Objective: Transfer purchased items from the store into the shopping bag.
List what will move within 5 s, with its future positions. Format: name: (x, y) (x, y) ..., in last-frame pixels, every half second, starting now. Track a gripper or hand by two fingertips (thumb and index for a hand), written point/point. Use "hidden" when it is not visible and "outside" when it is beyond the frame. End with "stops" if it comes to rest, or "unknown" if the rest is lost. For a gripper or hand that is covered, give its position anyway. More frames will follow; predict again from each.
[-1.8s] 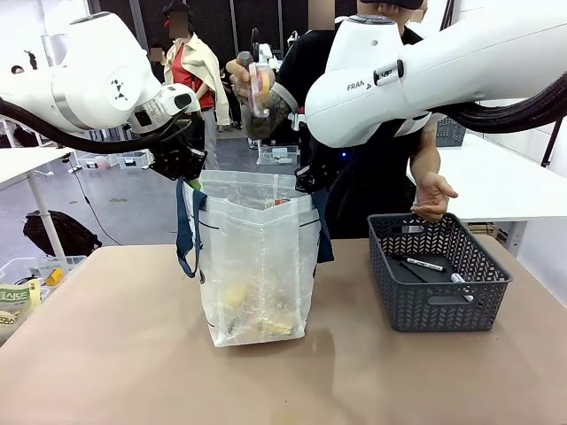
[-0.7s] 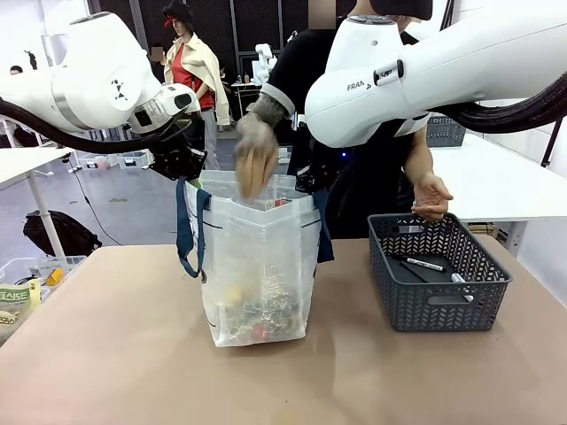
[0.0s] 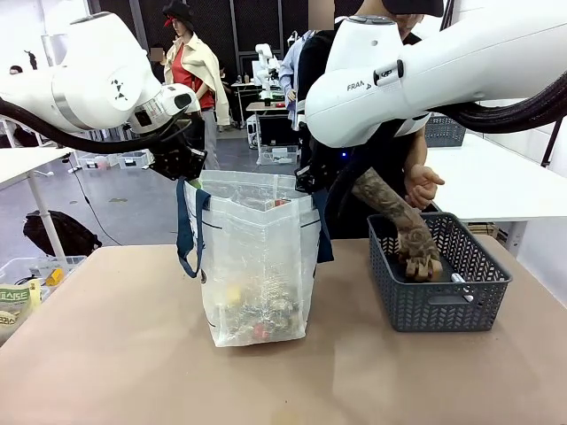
dark gray plastic basket: (438, 273) (438, 273) (438, 273) (438, 273) (438, 273) (438, 273) (438, 273) (438, 273) (442, 262) (461, 207) (478, 173)
thin black pen: (415, 273) (437, 275) hidden hidden hidden hidden hidden hidden hidden hidden hidden
thick white marker: (462, 287) (462, 287) (450, 258) hidden hidden hidden hidden hidden hidden hidden hidden
hand on the left: (439, 268)/(431, 281) (446, 267)/(434, 286) (459, 250)/(447, 274) outside outside (255, 210)/(236, 212) (300, 218)/(284, 230) (346, 226)/(332, 247) (387, 225)/(377, 252) (410, 189)/(409, 207) (438, 165)/(442, 179)
hand on the right: (444, 182)/(417, 189) (439, 196)/(416, 204) (447, 194)/(420, 204) (438, 208)/(412, 212) (438, 204)/(410, 209) (439, 200)/(408, 206) (442, 209)/(429, 214) (445, 218)/(450, 221) (447, 225)/(467, 227) outside outside
robot's left gripper: (197, 191)/(197, 191) (197, 191)/(197, 191) (197, 191)/(197, 191) (197, 191)/(197, 191) (197, 191)/(197, 191) (197, 191)/(197, 191) (208, 193)/(208, 193) (235, 187)/(227, 190) (250, 181)/(236, 188) (257, 176)/(246, 185) (258, 171)/(248, 181)
robot's right gripper: (317, 206)/(316, 206) (317, 206)/(316, 206) (317, 206)/(316, 206) (317, 206)/(316, 206) (317, 206)/(316, 206) (317, 206)/(316, 206) (312, 207)/(312, 207) (303, 204)/(303, 204) (290, 200)/(290, 200) (277, 202)/(277, 202) (271, 202)/(270, 202)

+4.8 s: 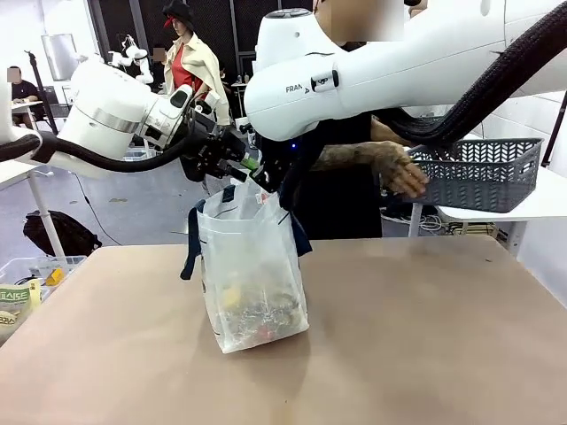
dark gray plastic basket: (473, 174) (484, 170) (496, 168) (508, 174) stops
dark gray plastic basket: (434, 131) (434, 131) (434, 131) (434, 131) (434, 131) (434, 131) (435, 130) (444, 134) (463, 146) (473, 154) (476, 155)
hand on the left: (424, 166)/(429, 181) (457, 164)/(463, 176) (486, 162)/(493, 174) (498, 169)/(506, 182) (492, 149)/(499, 160) (405, 202)/(413, 211) (358, 226)/(371, 231) (365, 231)/(378, 235) (364, 237)/(375, 244) (361, 240)/(373, 248) (359, 240)/(370, 249)
hand on the right: outside outside outside outside outside (422, 118)/(429, 114) (422, 119)/(430, 116) (433, 129)/(441, 123) (454, 143)/(462, 135) (462, 149)/(471, 144) (461, 148)/(472, 143)
robot's left gripper: (258, 169)/(247, 179) (259, 173)/(249, 183) (256, 170)/(244, 180) (241, 166)/(225, 174) (234, 169)/(212, 179) (229, 173)/(197, 183) (241, 181)/(209, 192) (251, 173)/(223, 189) (253, 179)/(225, 195) (256, 185)/(228, 199) (254, 190)/(238, 198)
robot's right gripper: (277, 202)/(276, 202) (261, 202)/(261, 202) (263, 202)/(262, 202) (263, 200)/(263, 200) (264, 200)/(263, 200) (265, 201)/(264, 201) (265, 202)/(264, 202) (260, 206)/(260, 206) (252, 210)/(252, 210) stops

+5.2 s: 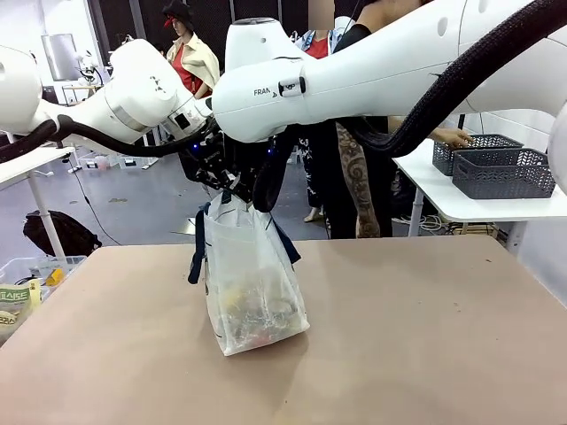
translucent shopping bag with blue handles: (252, 273) (252, 273) (252, 272) (252, 271) (249, 267) (248, 264) (251, 270) (240, 259) (229, 249) (194, 240) (142, 233)
hand on the left: (358, 240)/(369, 249) (352, 233)/(359, 240) (354, 229)/(360, 237) (357, 228)/(364, 235) (378, 233)/(385, 242) (386, 236)/(395, 247) (392, 237)/(400, 248) stops
robot's left gripper: (252, 192)/(241, 197) (246, 195)/(246, 195) (245, 195)/(244, 195) (240, 192)/(240, 192) (234, 189)/(234, 189) (235, 189)/(234, 190) (235, 191)/(234, 192) (235, 193)/(234, 193) (221, 178)/(220, 178) (149, 164)/(149, 165) (94, 163)/(93, 163)
robot's right gripper: (251, 211)/(251, 212) (253, 212)/(253, 212) (254, 207)/(251, 209) (265, 200)/(247, 210) (292, 186)/(257, 201) (316, 170)/(276, 180) (407, 154)/(363, 144) (530, 210)/(478, 193) stops

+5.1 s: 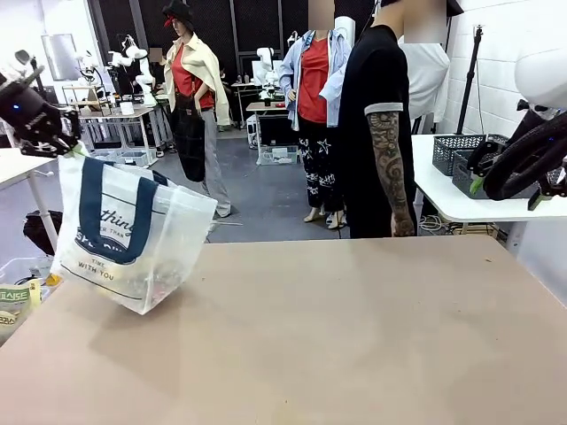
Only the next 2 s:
translucent shopping bag with blue handles: (131, 232) (109, 241) (85, 248) stops
robot's left gripper: (84, 161)/(84, 161) (68, 163)/(65, 166) (82, 135)/(64, 151) (191, 145)/(153, 156) (244, 203)/(208, 198)

